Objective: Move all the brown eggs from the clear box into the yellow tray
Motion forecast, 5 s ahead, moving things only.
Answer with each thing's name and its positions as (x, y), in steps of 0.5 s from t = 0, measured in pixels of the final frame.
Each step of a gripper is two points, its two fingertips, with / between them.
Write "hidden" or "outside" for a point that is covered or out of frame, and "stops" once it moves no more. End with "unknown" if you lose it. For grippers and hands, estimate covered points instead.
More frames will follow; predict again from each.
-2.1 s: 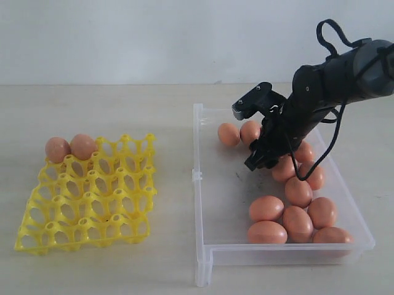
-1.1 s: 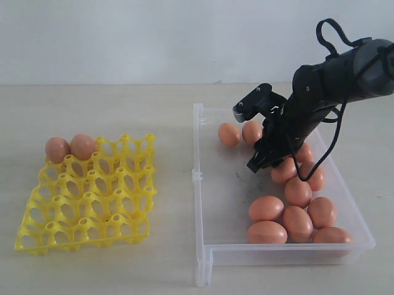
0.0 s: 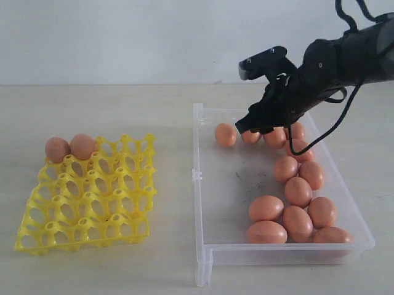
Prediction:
brown egg: hidden (218, 81) (156, 84) (110, 101) (97, 113) (103, 119) (105, 125) (105, 127) (105, 130) (105, 132) (106, 134)
robot's right gripper: (251, 128)/(269, 119) (219, 97)/(241, 88) (131, 77)/(155, 63) (88, 114)/(106, 99) (81, 121)/(98, 108) (90, 127)/(108, 118) (93, 133)/(110, 123) (93, 135)/(110, 126) (95, 139)/(112, 129) (94, 141)/(111, 132) (95, 143)/(113, 133)

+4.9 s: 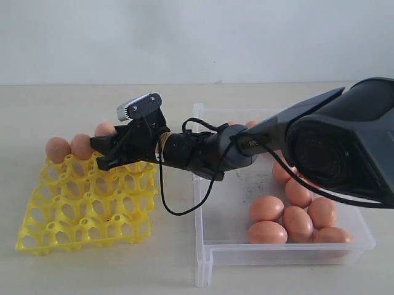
brown egg: (106, 134) hidden (115, 143) stops
brown egg: (299, 192) (299, 192) (299, 192) (299, 192) (299, 192) (299, 192) (299, 192) (299, 192) (288, 192) stops
brown egg: (311, 176) (311, 176) (311, 176) (311, 176) (311, 176) (311, 176) (311, 176) (311, 175) (314, 183) (311, 183) (314, 185)
robot's right gripper: (94, 143)/(112, 133) (99, 135)/(118, 125) (88, 99)/(101, 93) (148, 95)/(148, 95) (307, 131)/(307, 131) (274, 161)/(299, 158) (260, 162)/(293, 163) (259, 163)/(291, 165) (266, 173)/(297, 171) (268, 173)/(295, 171) (263, 174)/(295, 171)

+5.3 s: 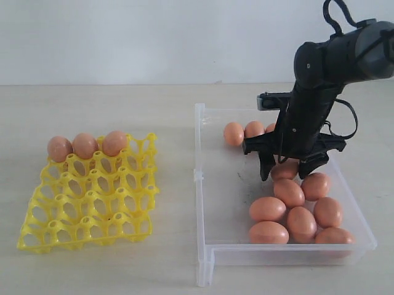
brown egg: (285, 170) (283, 169) (280, 165) (278, 163) (278, 162) hidden hidden (186, 71) (163, 81) (147, 102) (135, 120)
robot's right gripper: (264, 176)/(298, 175) (261, 182)/(297, 183) (268, 170)/(291, 171) (260, 172)/(292, 172) (264, 171)/(286, 169) (253, 150)/(274, 148) (245, 116)/(268, 113) (164, 69)/(187, 60) (125, 99)/(143, 88) (126, 119)/(142, 113) (122, 128)/(137, 123)

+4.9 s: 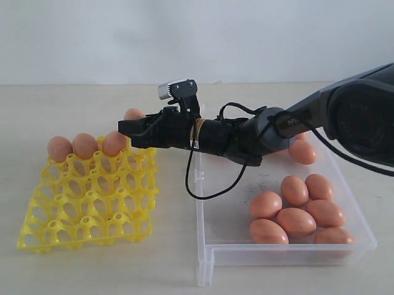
brown egg: (115, 143) (115, 143) (99, 144) stops
brown egg: (135, 119) (134, 121) (121, 136) (121, 138) (124, 139) stops
brown egg: (294, 191) (294, 191) (294, 191) (294, 191) (294, 191) (294, 191) (294, 191) (294, 191) (295, 191) (294, 192) (289, 179)
yellow egg tray: (92, 192) (92, 192) (80, 194) (83, 192) stops
robot's right gripper: (122, 125)/(137, 120) (120, 128)/(135, 123) (109, 142)/(126, 137) (106, 142)/(129, 136) (107, 123)/(130, 115) (118, 91)/(118, 91) (193, 72)/(193, 72) (270, 112)/(270, 112) (294, 157)/(298, 155) (279, 192)/(307, 184) (276, 196)/(299, 190)

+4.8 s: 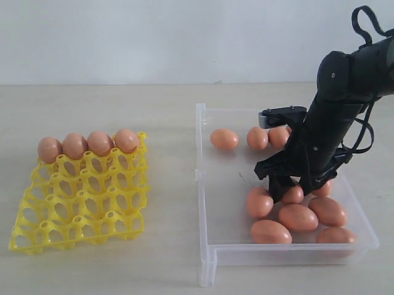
brown egg: (100, 143) (100, 143) (100, 143) (100, 143) (100, 143) (100, 143) hidden hidden (108, 133) (110, 131) (111, 130)
brown egg: (126, 141) (126, 141) (126, 141) (126, 141) (126, 141) hidden hidden hidden (129, 133) (131, 131) (132, 130)
brown egg: (292, 194) (284, 157) hidden (179, 51) (93, 90) (44, 122) (38, 135) (31, 147) (45, 152) (48, 154) (49, 153)
yellow egg tray: (83, 192) (83, 192) (83, 192) (83, 192) (83, 192) (83, 192) (83, 192) (83, 192) (92, 184) (95, 179) (96, 178)
brown egg: (259, 202) (268, 206) (273, 211) (273, 213) (273, 213) (273, 213) (273, 213) (273, 213) (273, 213) hidden hidden
brown egg: (298, 218) (300, 222) (303, 226) stops
robot's right gripper: (274, 197)/(301, 191) (272, 180)/(292, 175) (242, 112)/(264, 106) (157, 57)/(185, 47) (67, 94)/(93, 80) (23, 131)/(42, 116) (21, 134)/(40, 124) (14, 152)/(34, 142) (25, 157)/(46, 149) (32, 160)/(51, 148) (33, 159)/(52, 146)

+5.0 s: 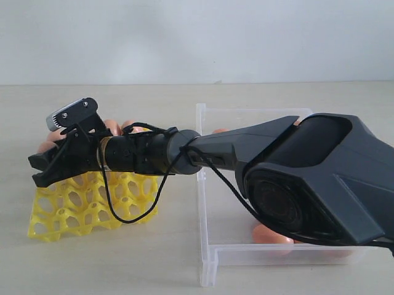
robot's right gripper: (33, 159)/(52, 146) (34, 157)/(58, 143) (50, 123)/(51, 122) (49, 153)/(50, 153) (58, 160)/(58, 160) (58, 155)/(58, 155) (61, 157)/(61, 157) (65, 155)/(65, 155) (60, 149)/(60, 149) (61, 145)/(61, 145) (123, 132)/(123, 132)

